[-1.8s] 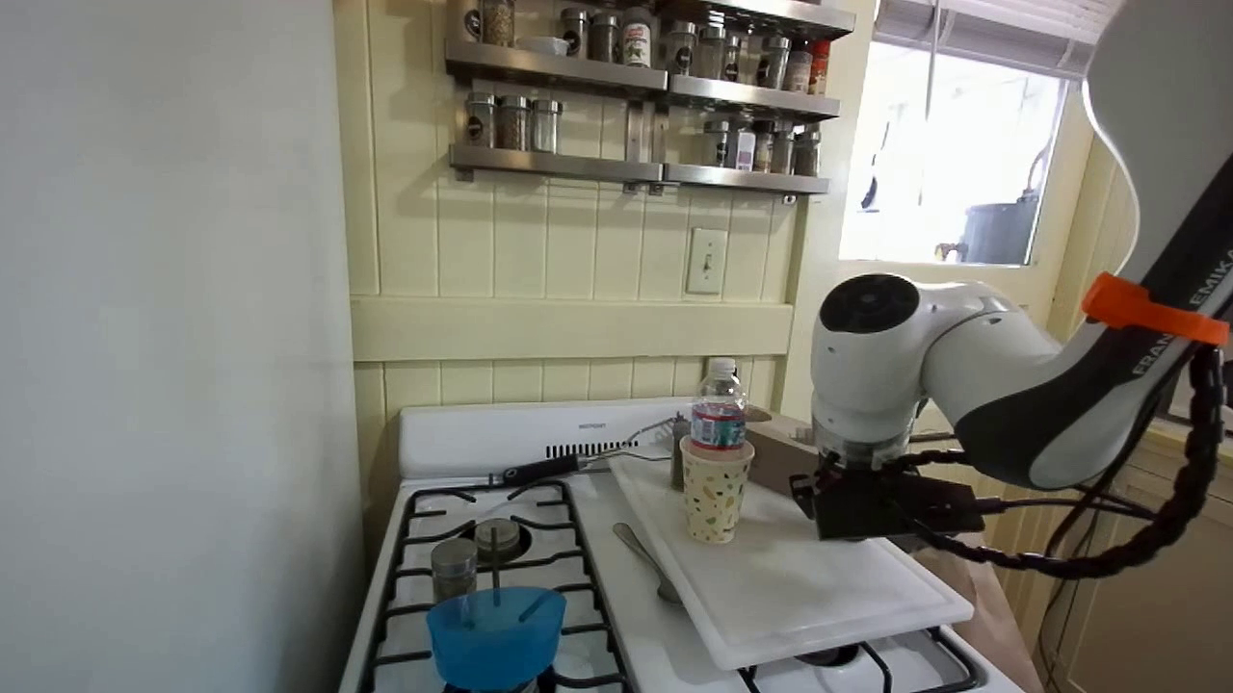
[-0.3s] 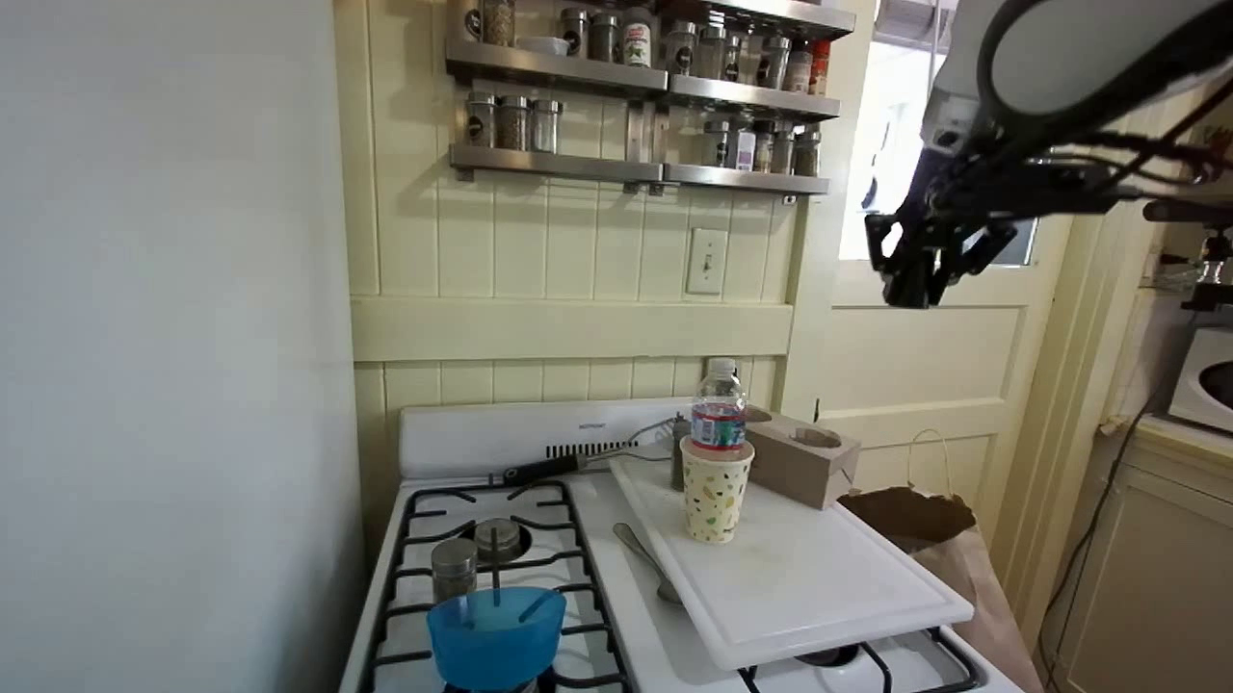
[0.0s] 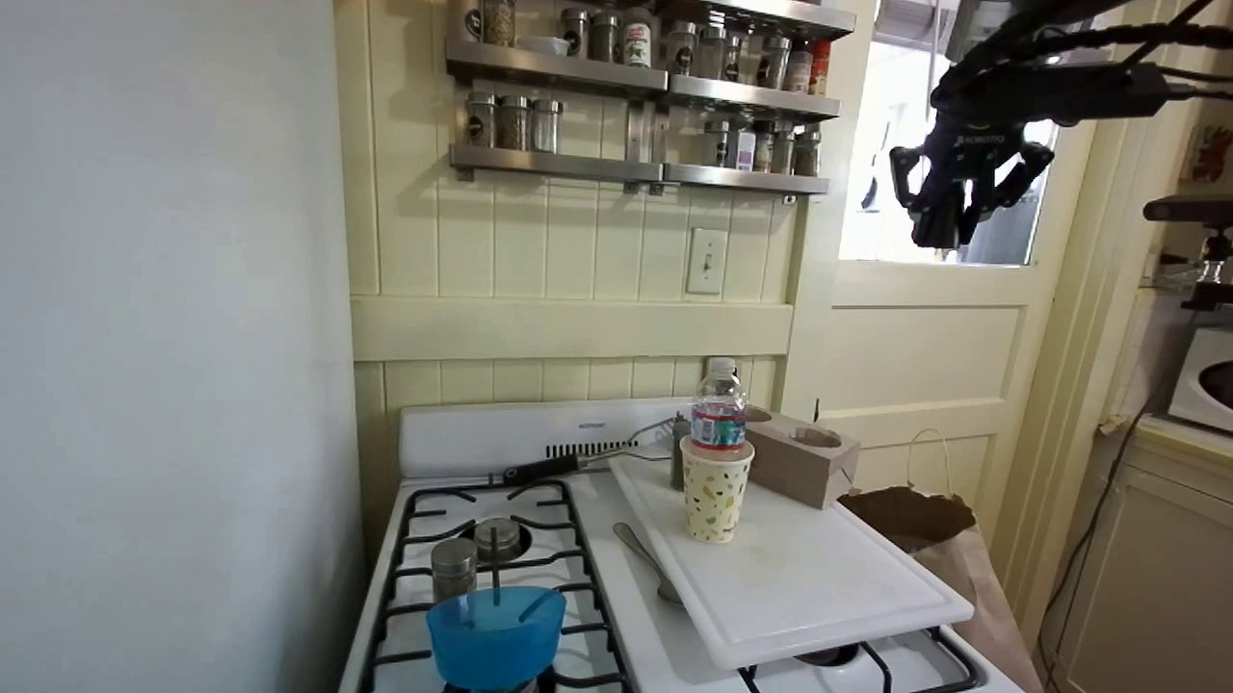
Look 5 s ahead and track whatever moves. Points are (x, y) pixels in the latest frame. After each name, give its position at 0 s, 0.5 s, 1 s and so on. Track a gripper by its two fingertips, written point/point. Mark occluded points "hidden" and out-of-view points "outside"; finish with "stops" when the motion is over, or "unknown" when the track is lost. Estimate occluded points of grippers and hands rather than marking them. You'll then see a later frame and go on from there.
dark spice jar: (940, 216) (929, 190) (842, 125) (795, 121) (731, 130) (686, 119) (704, 131) (712, 130) (689, 127) (674, 125) (665, 125)
gripper: (960, 241)/(919, 242) (952, 212)/(913, 216) (862, 140)/(833, 149) (822, 132)/(798, 143) (754, 143)/(731, 154) (699, 123)/(675, 137) (730, 130)/(711, 153) (739, 126)/(722, 151) (717, 116)/(704, 142) (691, 118)/(680, 144) (681, 117)/(670, 142)

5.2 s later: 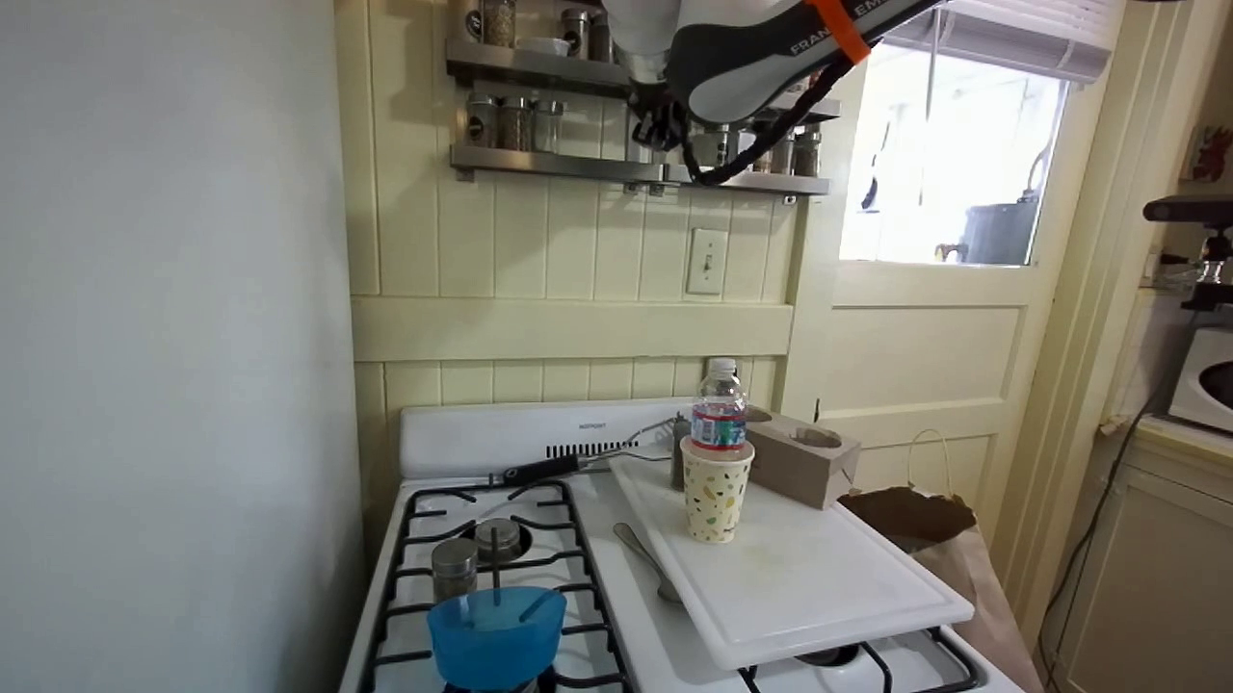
dark spice jar: (661, 125) (657, 127) (654, 129) (651, 131) (651, 132) (651, 133) (644, 134) (638, 135) stops
gripper: (675, 117)/(664, 143) (672, 122)/(659, 146) (668, 121)/(653, 144) (661, 127)/(646, 149) (661, 131)/(646, 153) (664, 127)/(648, 149) (657, 128)/(641, 149) (655, 133)/(637, 153) (653, 139)/(633, 156) stops

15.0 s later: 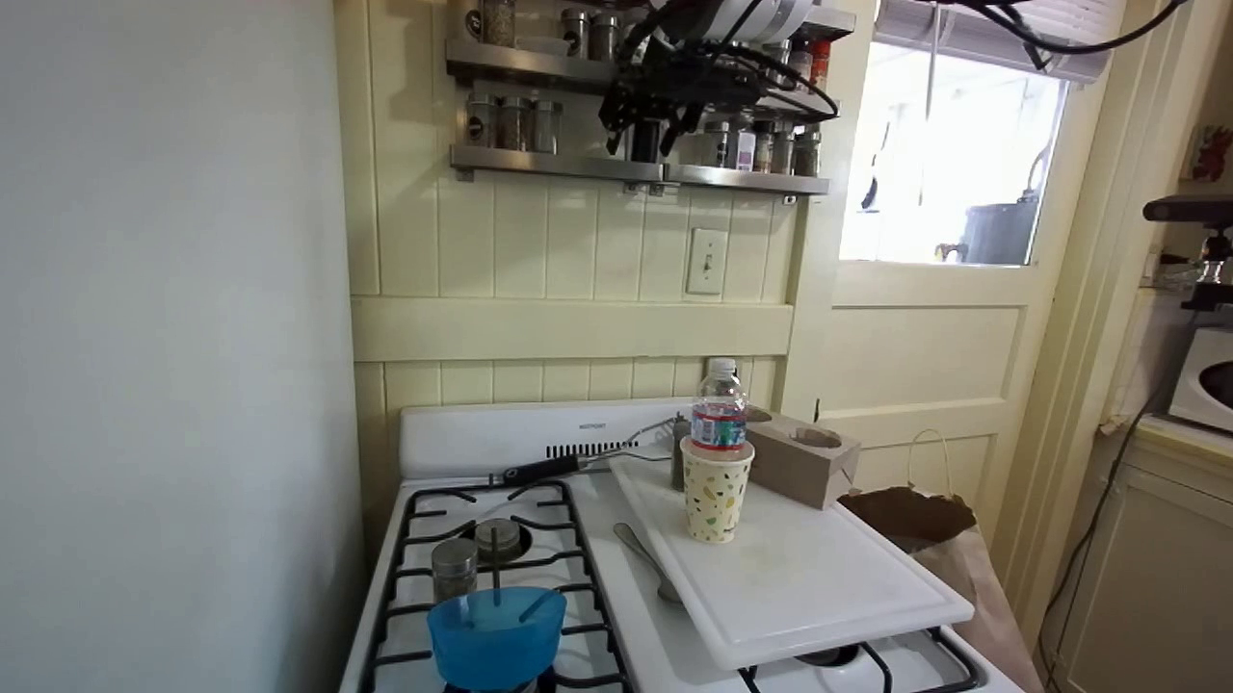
gripper: (662, 152)/(614, 151) (656, 155)/(628, 156) (652, 150)/(630, 151) (646, 153)/(623, 153) (645, 151)/(622, 151) (646, 148)/(624, 148) (645, 150)/(623, 150) (648, 146)/(625, 145) (657, 144)/(620, 143) (666, 140)/(616, 138) (666, 125)/(615, 123)

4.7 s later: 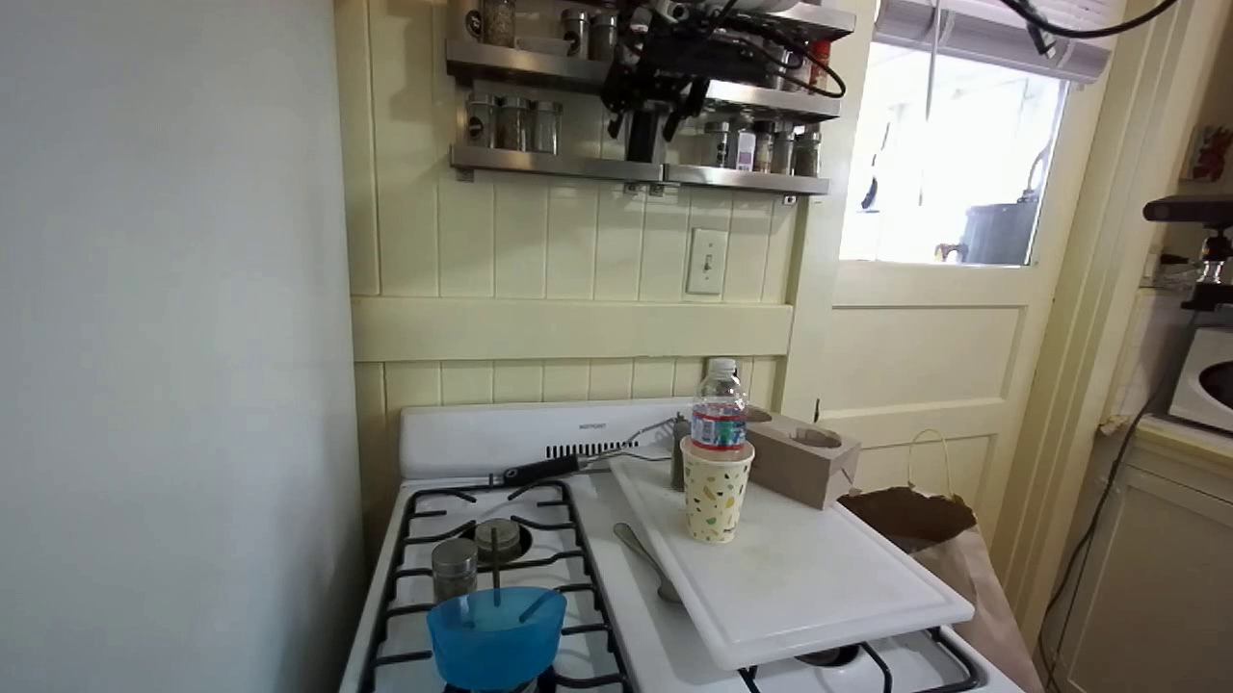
gripper: (665, 137)/(615, 135) (671, 124)/(619, 122) (688, 137)/(636, 148) (682, 134)/(630, 155) (691, 150)/(638, 173) (687, 142)/(632, 164) (671, 129)/(610, 134) (615, 126)/(554, 129) (628, 170)/(569, 179) (634, 150)/(573, 158) (661, 153)/(599, 152)

